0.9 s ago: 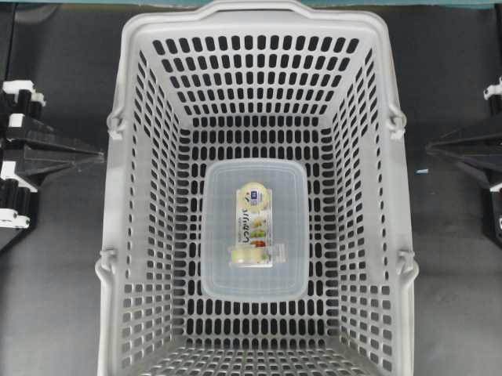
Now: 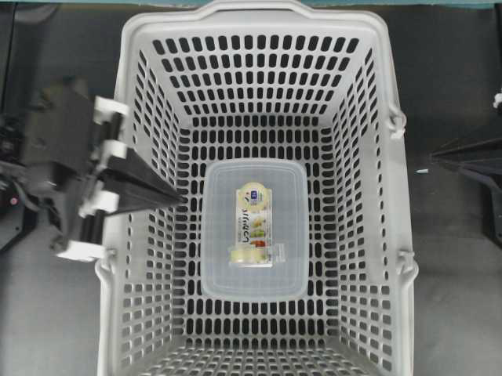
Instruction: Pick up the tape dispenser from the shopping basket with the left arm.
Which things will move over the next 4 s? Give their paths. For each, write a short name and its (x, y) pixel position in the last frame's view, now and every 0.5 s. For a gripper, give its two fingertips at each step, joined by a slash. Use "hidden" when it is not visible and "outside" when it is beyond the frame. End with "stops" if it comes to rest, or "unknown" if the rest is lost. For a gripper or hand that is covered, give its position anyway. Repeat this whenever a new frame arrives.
clear tape dispenser with yellowish roll: (257, 255) (257, 255) (257, 255) (257, 255) (259, 252) (268, 236) (269, 225) (261, 224) (258, 224)
left gripper: (184, 198)/(184, 202) (214, 207)/(217, 233) (238, 216)/(242, 261) (250, 228)/(252, 274) (252, 235)/(252, 264) (259, 223)/(260, 246) (259, 215)/(260, 234) (250, 213)/(251, 233) (247, 214)/(247, 234)
right gripper: (430, 154)/(431, 159) (430, 140)/(434, 170) (431, 131)/(437, 178) (435, 131)/(443, 178) (441, 130)/(448, 177) (443, 130)/(450, 177) (445, 130)/(453, 177) (448, 130)/(456, 177) (450, 131)/(458, 178)

